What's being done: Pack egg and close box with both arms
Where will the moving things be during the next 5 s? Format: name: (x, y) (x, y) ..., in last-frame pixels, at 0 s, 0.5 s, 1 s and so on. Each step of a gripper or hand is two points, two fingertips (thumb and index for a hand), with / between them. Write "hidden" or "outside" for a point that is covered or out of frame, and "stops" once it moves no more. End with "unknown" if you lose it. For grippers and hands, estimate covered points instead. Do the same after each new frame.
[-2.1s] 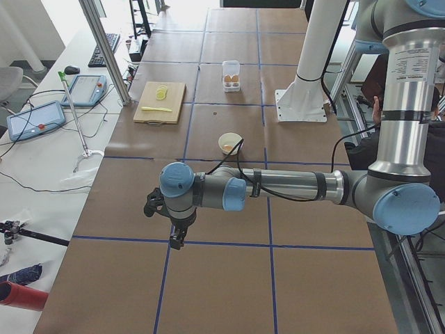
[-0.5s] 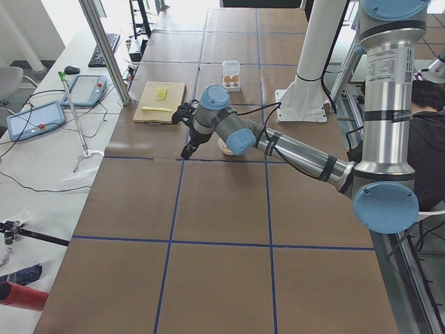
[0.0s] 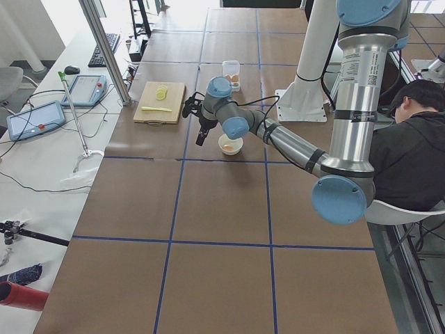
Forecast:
robot's left gripper: (200, 144)/(207, 129) (209, 128)/(213, 112) (216, 135)/(216, 120) (227, 140)/(226, 128) (227, 144)/(227, 134) (227, 148)/(226, 139) (227, 149)/(227, 141) (229, 151)/(229, 143) (229, 151)/(229, 143) (229, 150)/(228, 144) (229, 145)/(229, 139)

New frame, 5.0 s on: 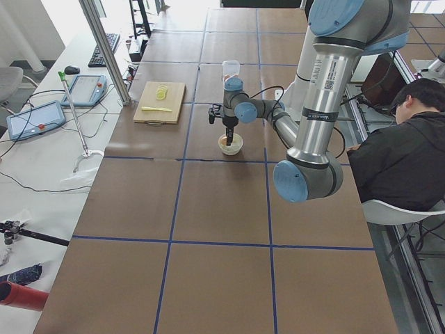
brown egg: (226, 141) (224, 124) (222, 106) (221, 93) (219, 84) (222, 80) (227, 79) (228, 80) (228, 81) (228, 83) hidden
robot's left gripper: (229, 146)/(228, 140) (232, 141)/(232, 134) (228, 116)/(228, 109) (221, 93)/(222, 85) (220, 87)/(222, 80) (223, 83)/(225, 76) (229, 84)/(231, 77) (232, 83)/(234, 76) (230, 83)/(234, 70) (220, 83)/(224, 69) (211, 91)/(218, 78)
robot's right gripper: (224, 4)/outside (224, 4)/outside (224, 4)/outside (223, 4)/outside (223, 4)/outside (223, 4)/outside (223, 4)/outside (223, 4)/outside (223, 4)/outside (223, 4)/(222, 0) (219, 11)/(220, 8)

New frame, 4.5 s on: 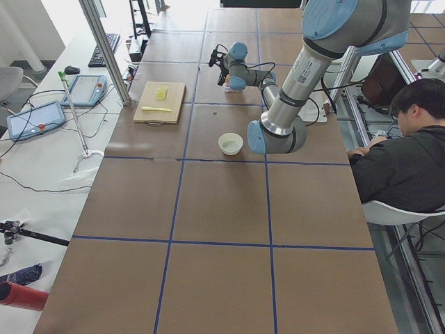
human hand on the left: (355, 150)/(347, 153) (357, 150)/(350, 153) (359, 150)/(353, 153) (361, 150)/(356, 153) outside outside outside outside (353, 147)/(346, 147) (349, 142)/(343, 139) (351, 143)/(345, 143)
robot's left gripper: (219, 83)/(224, 70) (210, 91)/(217, 79) (195, 105)/(204, 93) (179, 124)/(191, 112) (174, 129)/(187, 118) (171, 134)/(185, 123) (173, 140)/(186, 129) (178, 162)/(191, 148) (166, 192)/(182, 177) (164, 214)/(181, 198) (172, 234)/(190, 215)
robot's right gripper: (223, 4)/(222, 1) (219, 12)/(219, 9) (221, 31)/(222, 29) (230, 54)/(230, 54) (235, 63)/(235, 63) (236, 74)/(236, 74) (234, 78)/(234, 78) (225, 69)/(225, 68) (211, 54)/(210, 48) (211, 29)/(207, 22) (221, 14)/(218, 9)

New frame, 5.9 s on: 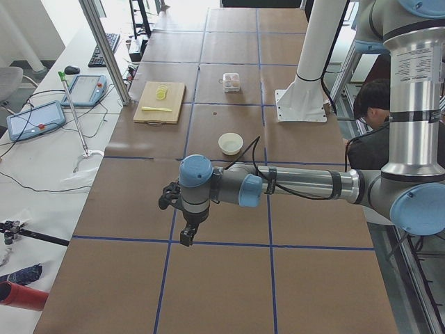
robot's left gripper: (190, 242)/(202, 220) (198, 235)/(207, 213) (198, 243)/(205, 219) (198, 248)/(200, 222) (197, 246)/(197, 220) (197, 245)/(197, 219) (196, 245)/(197, 219) (194, 244)/(195, 219) (192, 242)/(193, 217) (185, 239)/(187, 214) (183, 239)/(185, 214)

